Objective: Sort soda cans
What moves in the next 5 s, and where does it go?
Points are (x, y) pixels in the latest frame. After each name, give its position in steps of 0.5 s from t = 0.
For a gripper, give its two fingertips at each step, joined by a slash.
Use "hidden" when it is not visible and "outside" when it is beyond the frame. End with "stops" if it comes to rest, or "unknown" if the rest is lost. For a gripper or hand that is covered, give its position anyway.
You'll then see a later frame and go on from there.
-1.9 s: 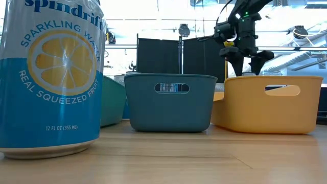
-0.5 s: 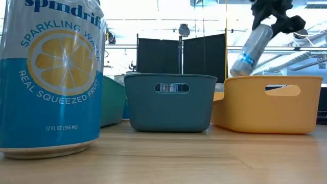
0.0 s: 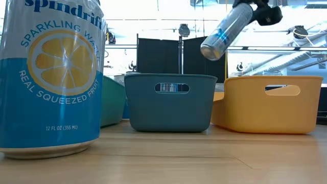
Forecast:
white slim Celsius can: (226, 32) (227, 39) (229, 59) (225, 81) (224, 85) (234, 88) (234, 89) (231, 90) stops
robot's left gripper: (92, 35)/(94, 28) (92, 35)/(94, 28) (92, 35)/(93, 29) (92, 35)/(93, 29) (92, 35)/(93, 28) (92, 35)/(93, 28) (92, 35)/(93, 28) (92, 35)/(93, 28) (92, 35)/(93, 28) (92, 35)/(93, 28) (101, 26)/(104, 18)
robot's right gripper: (233, 8)/(241, 23) (233, 20)/(243, 30) (223, 33)/(235, 40) (216, 55)/(227, 58) (214, 55)/(226, 59) (213, 56)/(229, 60) (212, 56)/(228, 60) (210, 50)/(225, 55) (220, 30)/(237, 36) (247, 44)/(264, 52) (237, 55)/(248, 63)

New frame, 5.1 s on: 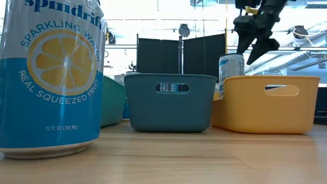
blue and white Spindrift can: (124, 98) (124, 98) (124, 98) (124, 98) (124, 98) (124, 98) (122, 98) (115, 91) (107, 69) hidden hidden
robot's left gripper: (103, 27)/(106, 18) (105, 26)/(108, 18) (101, 31)/(111, 17) (112, 45)/(125, 30) (121, 62)/(138, 51) (114, 80)/(133, 73) (114, 87)/(131, 82) (104, 79)/(120, 76) (98, 53)/(113, 44) (86, 52)/(100, 41) (78, 72)/(93, 68)
robot's right gripper: (236, 58)/(246, 65) (235, 61)/(246, 68) (234, 61)/(247, 68) (234, 62)/(247, 68) (238, 64)/(250, 69) (240, 64)/(251, 69) stops

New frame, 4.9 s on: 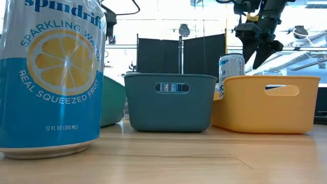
robot's left gripper: (82, 66)/(97, 61) (80, 76)/(97, 72) (80, 76)/(97, 71) (73, 73)/(89, 68) (84, 55)/(96, 52) (91, 46)/(104, 42) (83, 60)/(97, 53) (84, 62)/(95, 57) (86, 63)/(96, 57) stops
robot's right gripper: (242, 65)/(252, 70) (243, 65)/(253, 70) (243, 65)/(253, 70) (242, 50)/(252, 58) (209, 21)/(215, 37) (180, 33)/(188, 44) (161, 53)/(172, 60) (159, 76)/(172, 81) (157, 66)/(170, 73) (157, 67)/(169, 72) (154, 65)/(167, 71)

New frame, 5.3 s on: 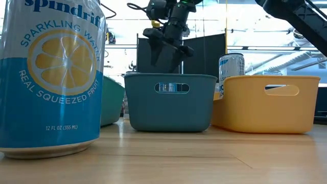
blue and silver Red Bull can: (168, 97) (168, 97) (168, 97) (169, 86) (171, 40) (182, 49) (180, 77) (172, 93) stops
robot's right gripper: (152, 65)/(169, 72) (158, 74)/(176, 79) (159, 83)/(175, 87) (165, 73)/(175, 76) (172, 21)/(181, 30) (180, 30)/(188, 38) (180, 74)/(187, 78) (170, 66)/(180, 74) (172, 68)/(184, 76) (172, 40)/(185, 53) (175, 33)/(187, 41)

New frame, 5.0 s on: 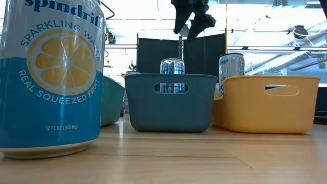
blue and silver Red Bull can: hidden hidden hidden hidden hidden (191, 52) (174, 15) (187, 11) (191, 38) (183, 74) (187, 82)
robot's right gripper: (175, 33)/(187, 41) (173, 35)/(189, 45) (183, 61)/(201, 66) (190, 84)/(205, 85) (196, 89)/(204, 90) (193, 52)/(202, 56) outside/(185, 9) outside/(191, 6) (191, 18)/(196, 31) (181, 56)/(188, 62) (187, 65)/(194, 68)

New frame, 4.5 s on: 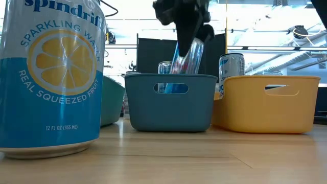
blue and silver Red Bull can: (183, 74) (187, 82) (184, 89) (185, 90) (185, 89) (184, 91) stops
robot's right gripper: (181, 56)/(188, 62) (187, 65)/(194, 68) (181, 71)/(190, 75) (180, 70)/(190, 75) (181, 70)/(189, 75) (180, 69)/(190, 74) (178, 29)/(185, 40) (181, 32)/(188, 35) (201, 42)/(210, 40) (206, 50)/(219, 59) (200, 49)/(213, 59)

